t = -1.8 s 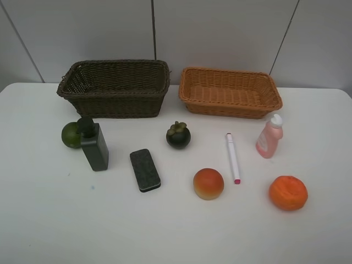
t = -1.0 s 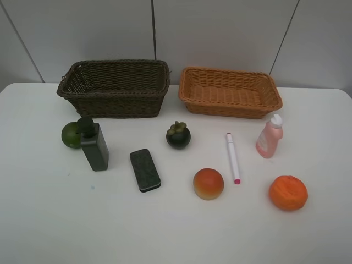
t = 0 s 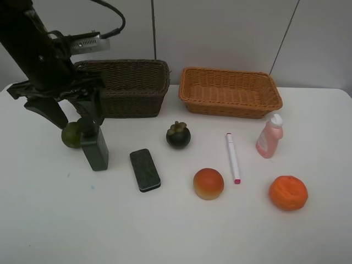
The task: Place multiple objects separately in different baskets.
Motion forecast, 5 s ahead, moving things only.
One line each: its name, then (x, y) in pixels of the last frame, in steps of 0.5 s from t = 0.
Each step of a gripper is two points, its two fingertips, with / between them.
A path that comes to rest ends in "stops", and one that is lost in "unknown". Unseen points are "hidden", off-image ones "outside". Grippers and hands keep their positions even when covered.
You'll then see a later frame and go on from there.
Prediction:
dark bottle with black cap: (93, 145) (93, 145) (93, 145) (91, 128) (89, 89) (94, 57) (105, 80) stops
left gripper: (64, 129)/(99, 125) (62, 132)/(96, 131) (74, 145)/(106, 145) (76, 126)/(103, 127) (76, 86)/(99, 86) (77, 52)/(102, 51) (72, 63)/(107, 59) (49, 71)/(88, 69) (22, 126)/(65, 128) (32, 142)/(72, 144) (46, 142)/(81, 143)

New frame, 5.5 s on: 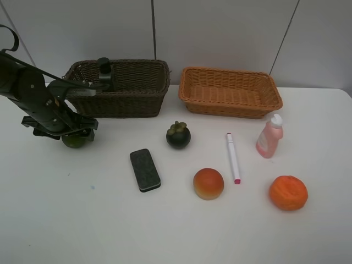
green lime: (74, 135) (74, 135) (73, 133) (70, 119) (132, 64) (194, 63) (218, 76) (228, 84) stops
left gripper: (57, 140)/(90, 141) (59, 141)/(90, 141) (60, 140)/(89, 140) (57, 124)/(85, 125) (120, 68)/(146, 68) (183, 68)/(205, 67) (189, 76)/(215, 74) (176, 82)/(208, 82) (147, 107)/(185, 110) (118, 151)/(160, 157) (123, 168)/(162, 172)

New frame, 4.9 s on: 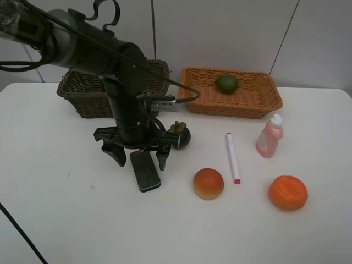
black board eraser: (145, 170) (145, 170) (145, 170) (149, 162) (158, 113) (154, 60) (146, 73) (141, 83) (143, 85) hidden hidden
left gripper: (122, 167)/(162, 170) (125, 171)/(162, 175) (130, 170)/(164, 173) (136, 161)/(162, 164) (145, 111)/(171, 112) (142, 58)/(164, 57) (137, 68)/(157, 70) (121, 70)/(149, 72) (116, 83)/(148, 79) (143, 96)/(177, 103) (158, 110)/(191, 122)

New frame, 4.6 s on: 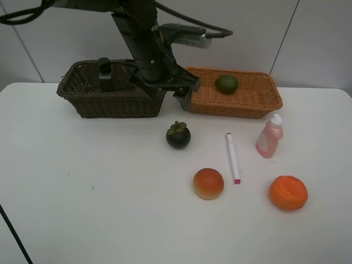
dark mangosteen: (178, 136) (178, 136) (178, 136) (178, 136) (178, 129) (192, 94) (200, 73) (211, 84) (214, 90) stops
left gripper: (151, 99)/(185, 109) (161, 114)/(193, 127) (165, 128)/(195, 141) (166, 136)/(193, 147) (166, 129)/(193, 140) (184, 98)/(205, 99) (196, 88)/(211, 71) (194, 92)/(207, 68) (169, 72)/(200, 65) (93, 92)/(132, 91) (25, 118)/(62, 119)

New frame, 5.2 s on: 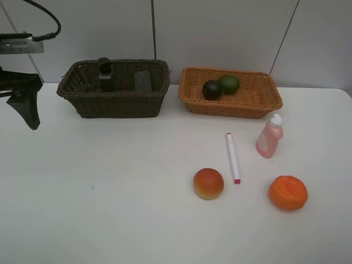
right gripper: outside outside outside outside outside outside (338, 198)/(351, 199) (309, 181)/(351, 181) (289, 175)/(337, 175) (278, 180)/(324, 180) (274, 188)/(318, 187)

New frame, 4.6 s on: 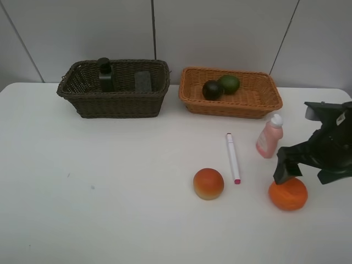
orange tangerine: (288, 193) (289, 193) (291, 193) (290, 175) (286, 133) (282, 91) (273, 89) (264, 92) (258, 93) stops
right gripper: (276, 183)/(321, 183) (273, 190)/(317, 189) (271, 197)/(312, 195) (268, 182)/(308, 180) (264, 141)/(304, 137) (261, 99)/(301, 94) (255, 84)/(293, 80) (249, 73)/(286, 71) (255, 78)/(293, 77) (263, 114)/(303, 113) (260, 133)/(298, 130)

